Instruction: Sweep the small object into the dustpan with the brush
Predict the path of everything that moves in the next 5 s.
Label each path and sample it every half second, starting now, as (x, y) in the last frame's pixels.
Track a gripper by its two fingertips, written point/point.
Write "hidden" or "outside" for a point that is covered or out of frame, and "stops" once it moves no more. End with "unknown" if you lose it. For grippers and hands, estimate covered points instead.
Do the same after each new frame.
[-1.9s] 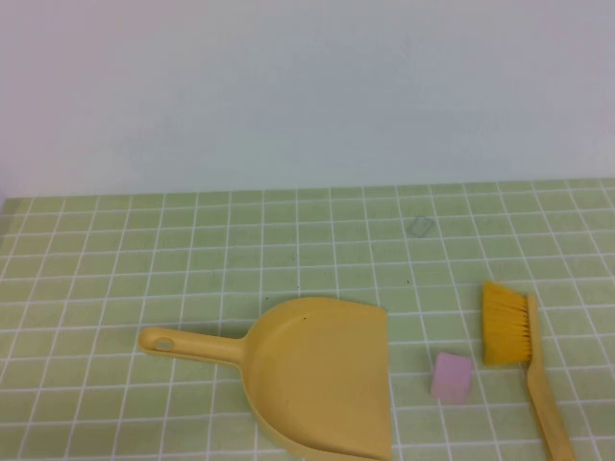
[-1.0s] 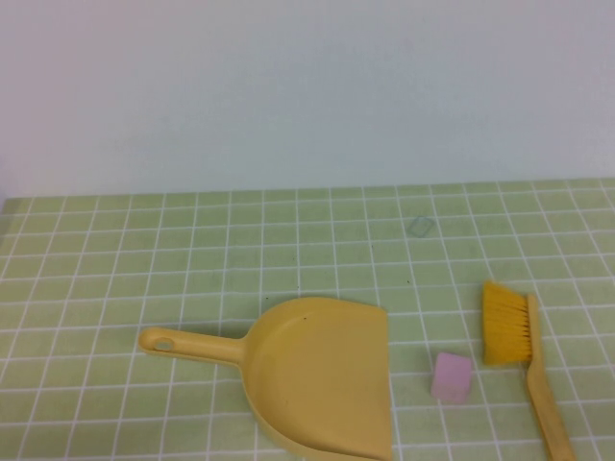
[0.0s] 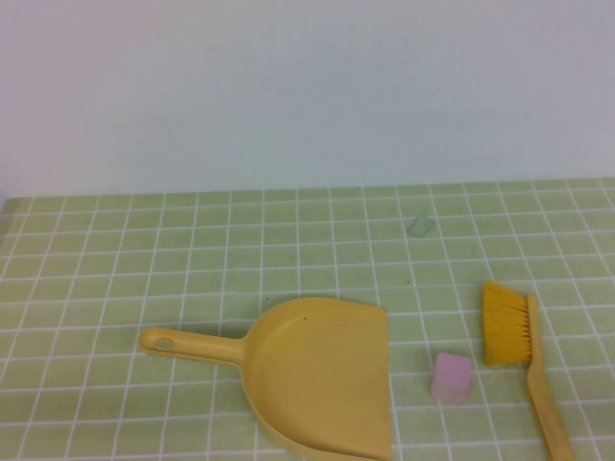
yellow brush: (525, 357) (525, 357) (525, 357) (525, 357) (525, 357) (525, 357) (525, 357) (525, 357) (525, 357) (508, 322) (427, 267)
robot's right gripper: outside outside outside outside (609, 419)/(609, 419) (565, 430)/(568, 429) (547, 426)/(579, 413) (547, 450)/(580, 442) outside/(582, 459) (555, 429)/(556, 429) (528, 325)/(528, 325)

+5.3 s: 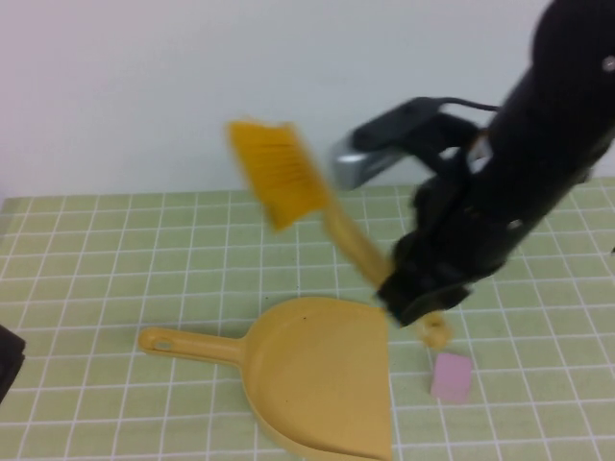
yellow brush: (322, 216) (147, 322) (7, 409) (4, 416) (3, 420) (3, 420) (5, 407) (10, 407) (5, 407) (4, 405) (143, 263)
robot's left gripper: (18, 346)/(17, 331) (12, 344)/(6, 318) (8, 341)/outside (23, 346)/(20, 333) (28, 350)/(29, 344) (42, 361)/(44, 356) (100, 406)/(101, 405) (130, 442)/(129, 443) (127, 446)/(121, 450) (119, 444)/(112, 452) (92, 419)/(109, 446)
robot's right gripper: (407, 306)/(407, 306) (198, 387)/(198, 387) outside outside outside/(68, 438) outside/(68, 445) (246, 425)/(256, 389) outside outside outside (215, 400)/(215, 400)

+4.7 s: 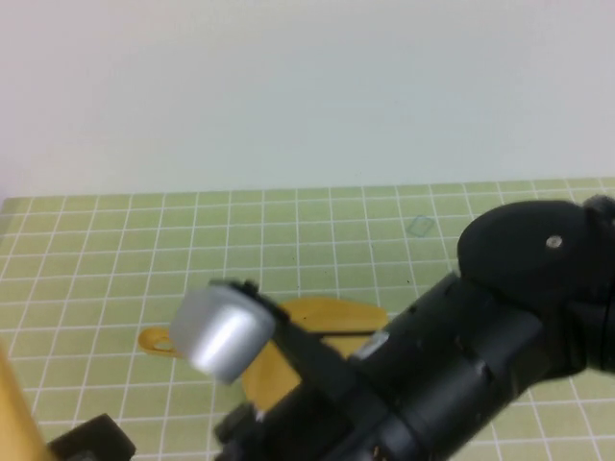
yellow brush: (4, 401) (235, 170) (342, 232) (449, 295) (481, 315) (512, 322) (523, 347) (465, 363) (504, 293) (524, 276) (497, 303)
yellow dustpan: (302, 373) (302, 373) (302, 373) (302, 373) (302, 373) (302, 373) (319, 361) (337, 373) (336, 370) (334, 360) (335, 360)
pink cube: hidden (452, 377) (452, 377) (452, 377) (452, 377) (452, 377) (452, 377) (431, 371) (341, 408) (343, 394) (344, 394)
robot's left gripper: (117, 426)/(104, 445) (39, 416)/(85, 430) (54, 339)/(98, 371) (121, 274)/(132, 318) (168, 309)/(181, 349) (197, 327)/(200, 374) (204, 332)/(204, 352) (234, 343)/(233, 363) (230, 338)/(228, 358) (215, 328)/(208, 372) (175, 310)/(176, 343)
robot's right gripper: outside (332, 334)/(332, 334) (514, 317)/(514, 317) (528, 392)/(528, 392) (535, 413)/(535, 413) (560, 419)/(560, 419) (576, 441)/(576, 441) (485, 459)/(485, 459) (561, 384)/(561, 384) (570, 372)/(570, 372) (498, 405)/(498, 405)

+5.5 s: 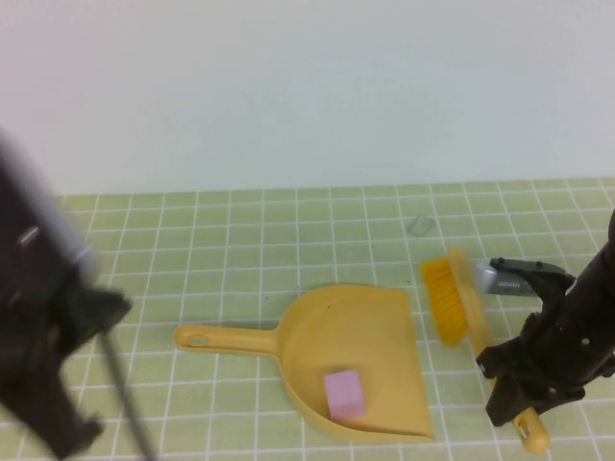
yellow brush: (471, 331) (469, 331) (448, 347) (421, 363) stops
robot's left gripper: (119, 297)/(120, 297) (72, 394)/(73, 394) (49, 384)/(50, 384) (46, 383)/(46, 383) (46, 383)/(46, 383) (42, 380)/(42, 380) outside outside outside outside outside
robot's right gripper: (497, 418)/(502, 418) (490, 414)/(505, 413) (490, 422)/(518, 419) (506, 332)/(528, 329) outside outside outside outside outside outside outside

